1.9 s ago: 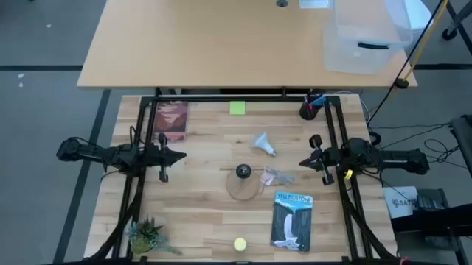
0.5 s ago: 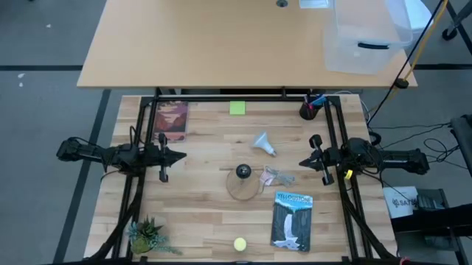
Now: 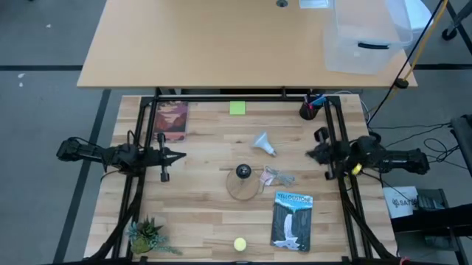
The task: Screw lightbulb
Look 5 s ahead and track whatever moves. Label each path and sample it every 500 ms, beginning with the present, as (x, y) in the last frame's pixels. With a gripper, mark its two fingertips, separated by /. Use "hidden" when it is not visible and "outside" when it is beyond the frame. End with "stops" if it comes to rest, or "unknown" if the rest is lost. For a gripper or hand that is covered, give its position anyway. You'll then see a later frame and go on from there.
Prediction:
white lightbulb: (263, 144) (263, 144) (263, 144) (263, 144) (263, 144) (263, 144) (263, 144) (261, 141) (254, 126) (255, 114) (253, 133)
robot's left gripper: (187, 155)/(187, 155) (180, 158)/(180, 158) (176, 157)/(176, 157) (181, 140)/(181, 140) (191, 136)/(192, 142) (194, 132)/(197, 140) (194, 132)/(197, 140) (195, 133)/(198, 141) (195, 133)/(198, 141) (200, 129)/(203, 138) (210, 130)/(213, 142)
robot's right gripper: (305, 150)/(305, 150) (281, 134)/(281, 134) (264, 132)/(264, 132) (272, 140)/(272, 140) (269, 149)/(272, 141) (263, 152)/(270, 140) (259, 149)/(265, 140) (256, 145)/(259, 140) (251, 134)/(254, 128) (253, 124)/(255, 117) (248, 142)/(248, 133)

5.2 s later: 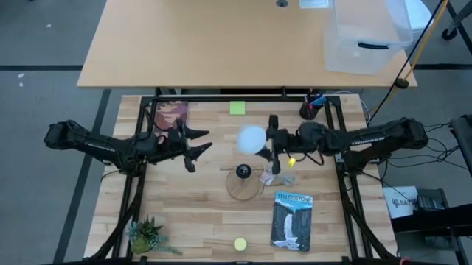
white lightbulb: (251, 141) (260, 150) (251, 156) (242, 163) stops
robot's left gripper: (210, 133)/(213, 144) (209, 133)/(212, 144) (209, 135)/(211, 147) (210, 136)/(211, 148) (209, 139)/(210, 152) (209, 137)/(210, 150) (231, 142)/(232, 154) (238, 154)/(238, 154) (243, 154)/(243, 154) stops
robot's right gripper: (248, 149)/(248, 140) (250, 160)/(249, 151) (240, 165)/(240, 156) (234, 171)/(232, 162) stops

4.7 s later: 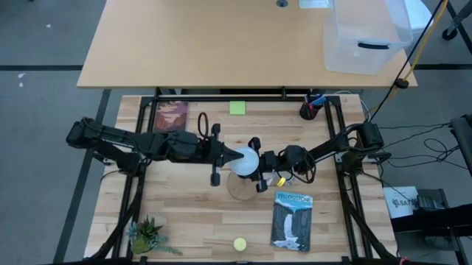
robot's right gripper: (234, 169)/(233, 160) (234, 172)/(233, 159) (238, 174)/(237, 160) (246, 173)/(245, 159) (252, 178)/(249, 163) (255, 187)/(251, 172) (264, 181)/(263, 164) (258, 169)/(261, 154) (258, 173)/(260, 158) (258, 171)/(260, 156) (255, 168)/(256, 152)

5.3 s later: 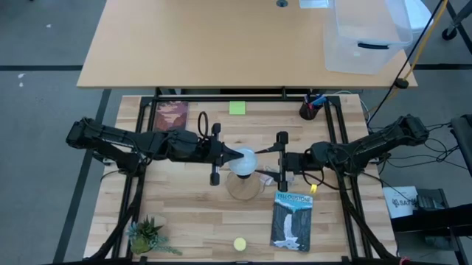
robot's left gripper: (244, 156)/(244, 156) (244, 155)/(244, 155) (245, 154)/(245, 154) (245, 154)/(245, 154) (245, 154)/(245, 154) (244, 154)/(244, 154) (245, 154)/(245, 154) (245, 156)/(245, 156) (248, 159)/(248, 162) (248, 160)/(248, 163) (237, 165)/(237, 168)
robot's right gripper: (255, 171)/(255, 155) (257, 180)/(256, 163) (261, 179)/(260, 162) (261, 173)/(261, 157) (248, 172)/(250, 158) (241, 172)/(243, 158) stops

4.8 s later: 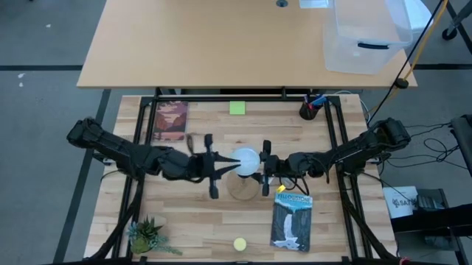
robot's left gripper: (240, 161)/(240, 165) (236, 165)/(237, 169) (233, 166)/(234, 170) (233, 162)/(234, 166) (224, 152)/(226, 155) (230, 172)/(231, 180) (230, 159)/(236, 174) (237, 160)/(242, 176) (241, 161)/(246, 177) (220, 158)/(226, 175) (229, 146)/(234, 164)

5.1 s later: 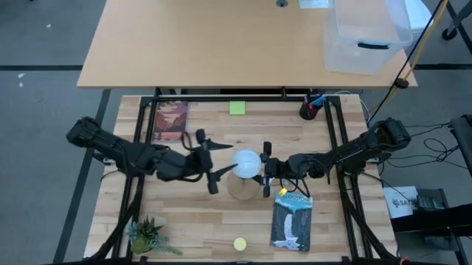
robot's left gripper: (233, 146)/(237, 165) (242, 147)/(246, 165) (243, 144)/(247, 161) (243, 145)/(247, 163) (243, 146)/(247, 163) (243, 146)/(247, 163) (243, 146)/(247, 164) (243, 146)/(247, 163) (244, 148)/(247, 165) (244, 147)/(247, 164) (245, 144)/(247, 161)
robot's right gripper: (242, 174)/(242, 165) (242, 176)/(242, 163) (242, 177)/(243, 163) (251, 174)/(252, 160) (261, 168)/(261, 153) (261, 174)/(260, 159) (261, 177)/(260, 162) (263, 183)/(262, 167) (259, 171)/(259, 156) (258, 174)/(258, 159) (261, 184)/(259, 168)

